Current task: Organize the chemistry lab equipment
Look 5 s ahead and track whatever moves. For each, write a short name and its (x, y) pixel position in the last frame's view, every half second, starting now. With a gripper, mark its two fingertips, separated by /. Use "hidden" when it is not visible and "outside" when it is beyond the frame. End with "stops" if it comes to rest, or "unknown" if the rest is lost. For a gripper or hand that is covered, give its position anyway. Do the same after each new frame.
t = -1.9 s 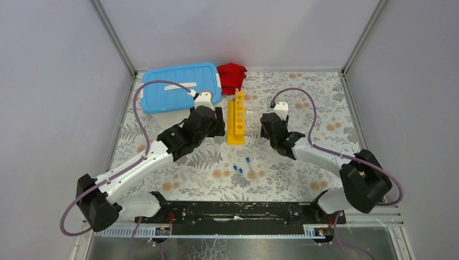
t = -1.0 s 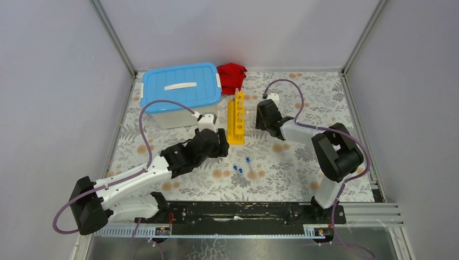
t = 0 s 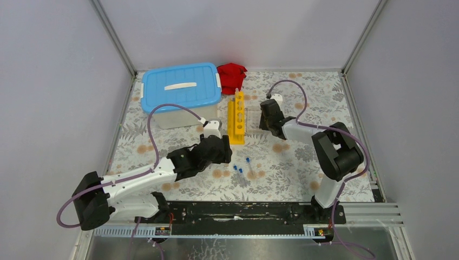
clear plastic tube rack: (254, 124) (262, 134) (267, 144) (266, 148) (264, 152) stops
robot's left gripper: (219, 151)/(232, 152) (219, 156)/(232, 158) (222, 165)/(235, 167) (224, 167)/(236, 168) (226, 168)/(237, 169) (229, 167)/(240, 168) (229, 166)/(240, 166) (232, 166)/(239, 166) (231, 166)/(239, 166) (225, 163)/(236, 162) (214, 159)/(226, 157)
robot's right gripper: (264, 123)/(264, 123) (274, 134)/(274, 134) (279, 142)/(279, 142) (276, 143)/(281, 147) (275, 141)/(282, 144) (276, 145)/(284, 148) (276, 147)/(283, 149) (276, 148)/(284, 150) (270, 154)/(277, 154) (251, 170)/(258, 167) (246, 178)/(251, 174)

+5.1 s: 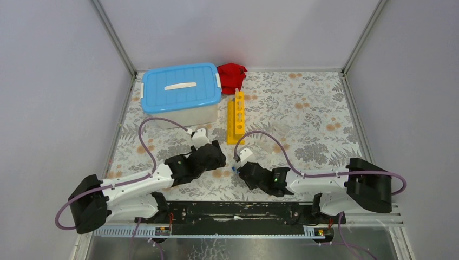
robot's left gripper: (213, 159)/(225, 157) (212, 159)/(225, 157) (212, 159)/(224, 157) (212, 160)/(224, 158) (215, 159)/(225, 155) (229, 162)/(237, 159) (231, 166)/(237, 163) stops
robot's right gripper: (246, 178)/(251, 174) (245, 178)/(250, 174) (244, 177)/(246, 176) (244, 177)/(245, 176) (242, 172)/(243, 170) (241, 174)/(243, 172) (240, 174)/(241, 172) stops

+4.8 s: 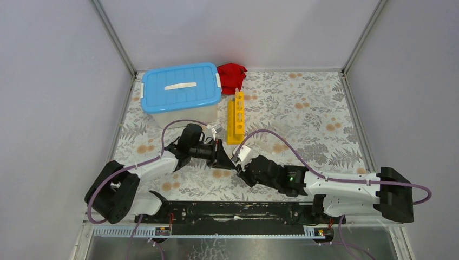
blue-capped test tube: (237, 168) (236, 167) (234, 159) (233, 146) (241, 140) hidden hidden hidden hidden hidden hidden
robot's left gripper: (235, 167)/(236, 166) (234, 166)/(235, 165) (232, 158)/(233, 158) (228, 147)/(230, 147) (240, 135)/(242, 136) (249, 133)/(251, 134) (260, 132)/(262, 133) (265, 134)/(266, 135) (260, 141)/(262, 142) (254, 147)/(255, 148) (254, 146)/(256, 147)
robot's right gripper: (237, 173)/(239, 171) (235, 174)/(241, 166) (245, 163)/(253, 156) (262, 135)/(271, 133) (280, 115)/(287, 116) (282, 114)/(287, 116) (280, 120)/(285, 122) (280, 128)/(284, 130) (276, 133)/(280, 135) (272, 135)/(276, 137) (271, 135)/(275, 137)

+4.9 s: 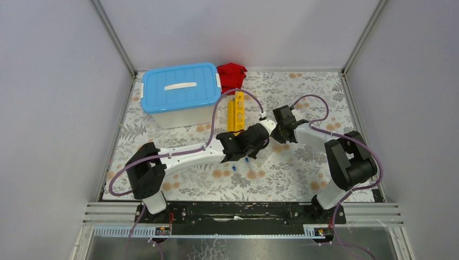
robot's left gripper: (254, 146)/(256, 147) (257, 145)/(258, 146) (257, 146)/(259, 147) (257, 147)/(259, 148) (259, 147)/(260, 148) (259, 148)/(260, 149) (258, 148)/(259, 149) (255, 147)/(260, 151) (256, 145)/(263, 150) (255, 133)/(264, 138) (228, 137)/(239, 140)
robot's right gripper: (271, 135)/(275, 137) (272, 134)/(276, 137) (274, 135)/(278, 138) (274, 136)/(278, 139) (275, 135)/(279, 138) (275, 135)/(279, 138) (275, 135)/(279, 138) (275, 135)/(279, 138) (277, 135)/(281, 138) (283, 126)/(290, 130) (277, 128)/(286, 129)

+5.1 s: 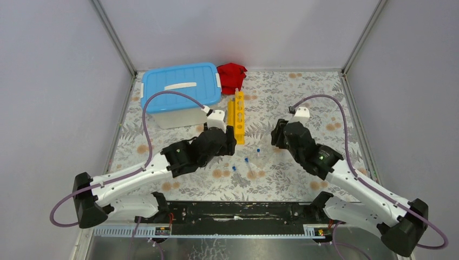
blue-capped test tube: (249, 165) (249, 165) (249, 165) (249, 165) (249, 165) (248, 165) (248, 165) (246, 163) (244, 161) (241, 164) (239, 166)
robot's left gripper: (224, 139)/(236, 141) (214, 146)/(225, 146) (214, 145)/(225, 144) (215, 143)/(226, 143) (215, 143)/(226, 142) (216, 141)/(227, 141) (215, 141)/(227, 141) (220, 143)/(234, 144) (226, 146)/(238, 148) (231, 157)/(240, 157) (233, 160)/(240, 160)
robot's right gripper: (272, 133)/(281, 133) (253, 166)/(262, 162) (252, 174)/(260, 170) (247, 175)/(257, 170) (247, 174)/(256, 170) (246, 173)/(254, 169) (248, 171)/(250, 171) (248, 170)/(250, 169) (247, 166)/(249, 165) (245, 170)/(247, 168) (242, 171)/(243, 170)

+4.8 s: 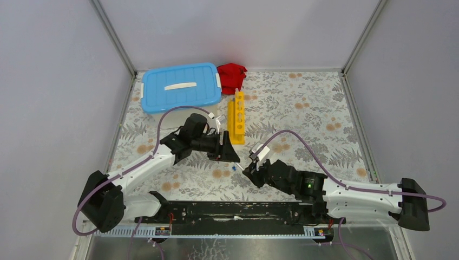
blue-capped test tube: (240, 166) (237, 167) (237, 167) (237, 167) (237, 167) (236, 156) (245, 147) hidden hidden hidden hidden
robot's left gripper: (233, 160)/(240, 159) (235, 162)/(240, 161) (235, 163)/(238, 163) (236, 164)/(237, 164) (236, 163)/(237, 163) (233, 153)/(234, 153) (243, 143)/(245, 143) (260, 147)/(262, 148) (262, 149)/(264, 151) stops
robot's right gripper: (243, 171)/(245, 169) (240, 172)/(242, 170) (240, 172)/(241, 170) (240, 172)/(241, 170) (240, 172)/(242, 170) (239, 173)/(247, 164) (257, 158)/(270, 152) (280, 137)/(295, 138) (298, 125)/(310, 131) (294, 123)/(305, 130) (293, 124)/(304, 131)

